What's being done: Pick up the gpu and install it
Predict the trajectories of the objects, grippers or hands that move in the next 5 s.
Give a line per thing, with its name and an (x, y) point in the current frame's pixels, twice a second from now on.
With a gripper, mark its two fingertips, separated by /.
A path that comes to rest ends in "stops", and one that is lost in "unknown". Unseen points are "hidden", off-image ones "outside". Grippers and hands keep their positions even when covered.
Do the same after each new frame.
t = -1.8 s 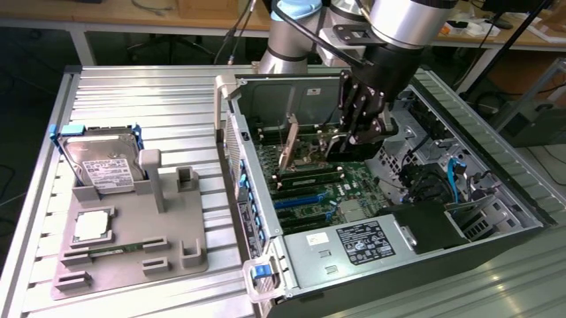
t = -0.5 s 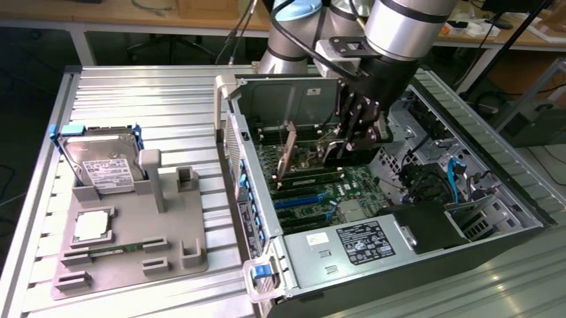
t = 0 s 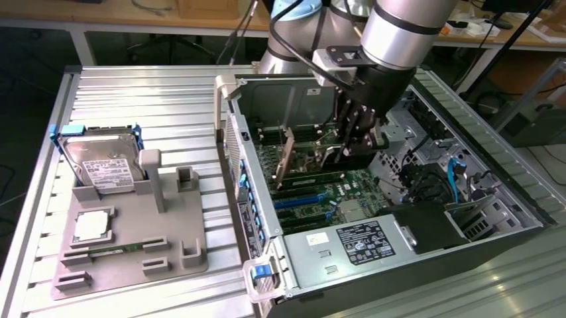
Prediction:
graphics card: (325, 158) (323, 161) (321, 165) (318, 169) (316, 172) (314, 175) (312, 178) (311, 181) stops
gripper: (337, 150)/(341, 158) (334, 155)/(338, 163) (332, 157)/(336, 166) (330, 161)/(334, 169) (328, 165)/(331, 173) (325, 168)/(328, 176) (322, 171)/(325, 180) (320, 175)/(323, 183) (318, 177)/(322, 185) stops

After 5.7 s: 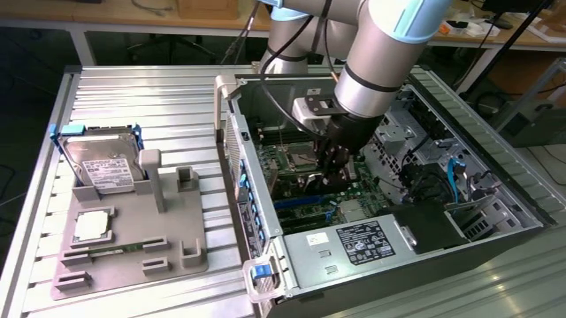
graphics card: (309, 184) (307, 185) (305, 186) (304, 187) (302, 187) stops
gripper: (318, 178)/(321, 186) (315, 178)/(318, 186) (312, 179)/(315, 187) (311, 180)/(314, 188) (310, 182)/(313, 190) (308, 182)/(312, 191) (307, 183)/(310, 191) (305, 184)/(308, 192) (305, 184)/(309, 192) stops

